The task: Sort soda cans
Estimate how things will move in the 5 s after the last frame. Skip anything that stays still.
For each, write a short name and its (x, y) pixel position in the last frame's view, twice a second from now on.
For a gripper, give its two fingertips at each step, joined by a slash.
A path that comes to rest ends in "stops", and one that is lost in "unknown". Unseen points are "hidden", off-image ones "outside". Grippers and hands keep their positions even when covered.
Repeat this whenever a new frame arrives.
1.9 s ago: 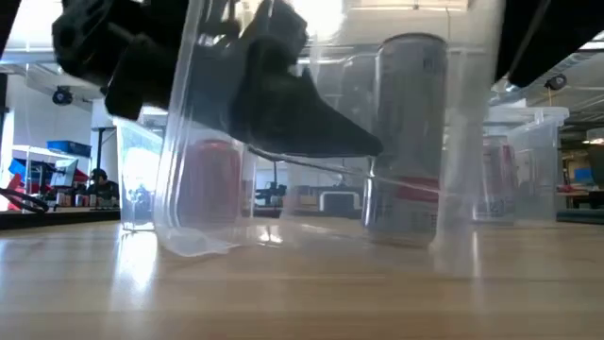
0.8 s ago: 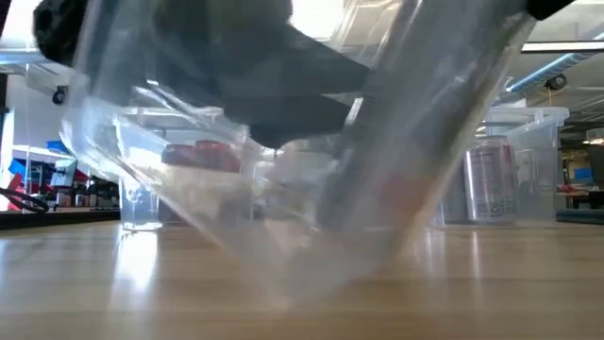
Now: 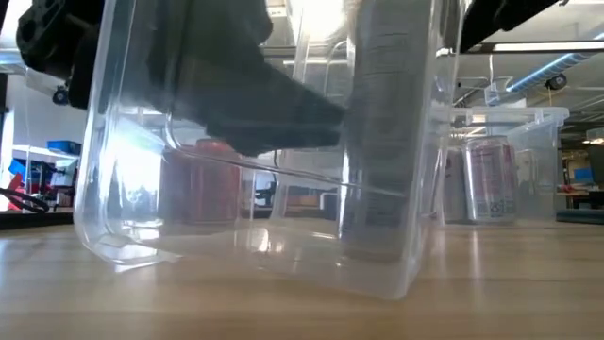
clear plastic bin: (269, 99) (250, 90) (260, 93) (262, 93) (264, 93) (237, 102) (207, 110) (193, 105) (174, 98) (182, 93) (236, 100)
white Celsius Peach Vibe can: (387, 115) (327, 140) (304, 153) (331, 134) (358, 115) (326, 126) (283, 139) (261, 135) (236, 132) (257, 132) (338, 138)
clear plastic bin: (188, 170) (183, 170) (183, 170) (183, 170) (183, 170) (182, 170) (181, 171) (177, 172) stops
red soda can: (213, 182) (207, 182) (207, 182) (207, 182) (207, 182) (206, 183) (203, 183) (196, 184) stops
left gripper: (340, 139)/(345, 113) (291, 124)/(286, 118) (298, 97)/(315, 74) (303, 95)/(327, 53) (309, 93)/(339, 32) (278, 104)/(297, 58) (243, 117)/(248, 90) (221, 128)/(225, 105) (198, 130)/(202, 104) (208, 125)/(220, 94) (267, 136)/(295, 110)
right gripper: (459, 53)/(504, 29) (469, 60)/(536, 37) (477, 33)/(502, 26) outside outside outside outside outside outside outside outside

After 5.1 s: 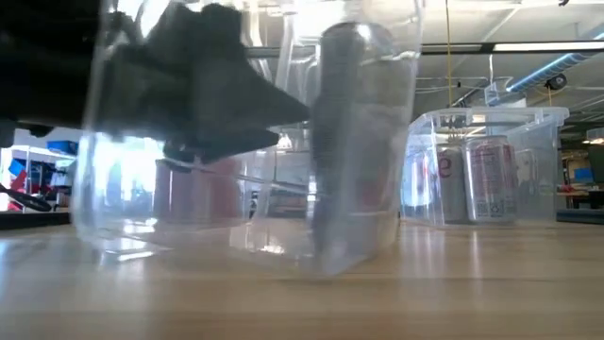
clear plastic bin: (247, 102) (258, 92) (250, 87) (227, 88) (203, 89) (167, 95) (132, 102) (132, 102) (132, 99) (131, 95) (130, 91)
white Celsius Peach Vibe can: (354, 140) (361, 138) (344, 135) (330, 136) (315, 137) (252, 137) (166, 146) (122, 191) (116, 200) (119, 199) (122, 198)
left gripper: (278, 139)/(310, 113) (284, 85)/(322, 64) (231, 70)/(253, 44) (162, 112)/(168, 84) (94, 153)/(83, 124) (96, 172)/(71, 141) (136, 172)/(101, 140) (133, 162)/(103, 131) (125, 176)/(103, 134) (115, 195)/(103, 140) (106, 213)/(102, 146)
right gripper: outside outside outside outside (483, 121)/(530, 113) (409, 110)/(437, 114) (308, 92)/(311, 114) (302, 81)/(306, 110) (307, 81)/(309, 113) (314, 85)/(315, 116) (321, 88)/(321, 120)

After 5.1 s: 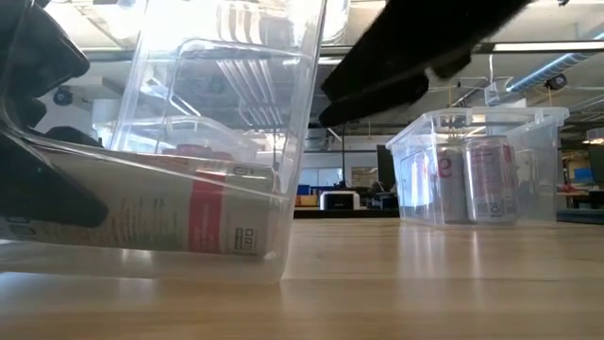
clear plastic bin: (130, 90) (140, 86) (152, 98) (157, 114) (160, 123) (160, 123) (175, 123) (175, 123) (175, 123) (175, 123) (187, 124)
white Celsius Peach Vibe can: (123, 198) (116, 148) (123, 70) (118, 57) (94, 90) (79, 127) (100, 118) (104, 118) (104, 118) (104, 118) (129, 126)
left gripper: (104, 217)/(102, 147) (67, 153)/(106, 70) (74, 59)/(105, 13) (71, 38)/(109, 23) (36, 70)/(118, 61) (21, 100)/(118, 93) (75, 80)/(165, 68) outside outside outside outside
right gripper: (323, 89)/(322, 121) outside (382, 33)/(404, 42) outside outside (330, 5)/(362, 17) outside outside outside outside outside

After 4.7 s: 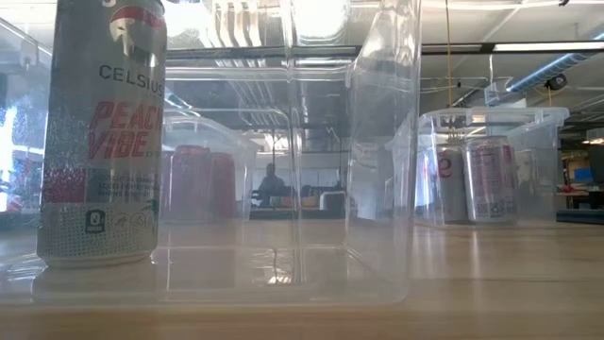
clear plastic bin: (175, 123) (195, 125) (215, 127) (293, 144) (349, 154) stops
white Celsius Peach Vibe can: (104, 118) (146, 131) (189, 144) (256, 158) (306, 163) stops
left gripper: outside outside (81, 178)/(72, 181) (181, 189)/(174, 187) (244, 199)/(238, 195) outside outside outside (598, 49)/(595, 38) outside outside

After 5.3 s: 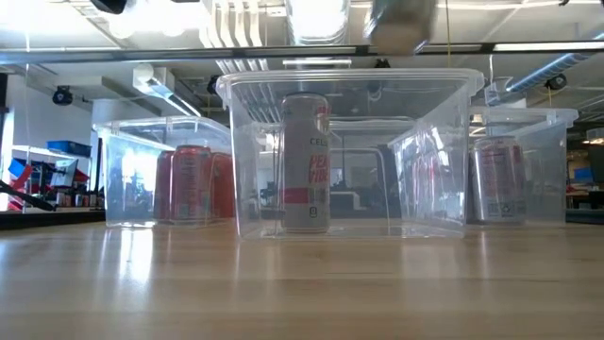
white Celsius Peach Vibe can: (306, 163) (306, 163) (306, 163) (305, 163) (302, 162) (300, 162) (295, 160) (287, 159) stops
slim silver and green can: (406, 0) (395, 69) (385, 138) (373, 162) (360, 166) (362, 174) (366, 194) (363, 206) stops
left gripper: outside outside outside outside outside outside outside outside outside (228, 59)/(251, 14) (207, 78)/(235, 48)
right gripper: outside outside (376, 118)/(383, 125) (371, 103)/(379, 109) (365, 94)/(375, 98) (345, 106)/(364, 108) (348, 135)/(354, 141) (345, 149)/(347, 158) (363, 107)/(368, 113) (401, 49)/(411, 49) (418, 40)/(453, 33)

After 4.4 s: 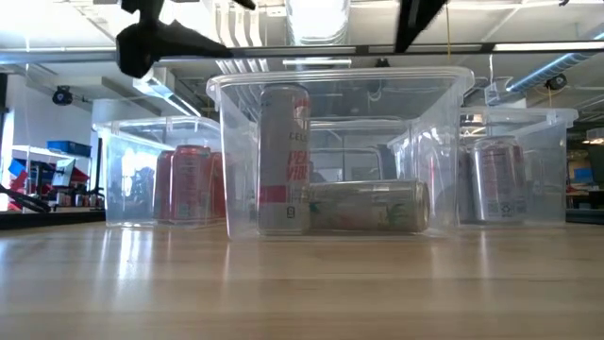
silver Diet Coke can: (499, 179) (499, 179) (499, 179) (499, 179) (499, 179) (499, 179) (503, 179) (507, 179) stops
left gripper: (232, 55)/(255, 8) (211, 75)/(238, 41) (190, 94)/(221, 75) (193, 100)/(222, 92) (161, 49)/(172, 36) (130, 37)/(135, 31) (127, 43)/(131, 37) (130, 50)/(134, 43) (131, 55)/(136, 46) stops
right gripper: (397, 51)/(403, 52) (415, 42)/(445, 36) (433, 33)/(487, 21) (419, 61)/(471, 52) (378, 71)/(394, 68) (333, 117)/(356, 121) (328, 143)/(351, 148) (332, 162)/(352, 166) (333, 174)/(352, 178) (327, 168)/(347, 177) (304, 132)/(317, 147)

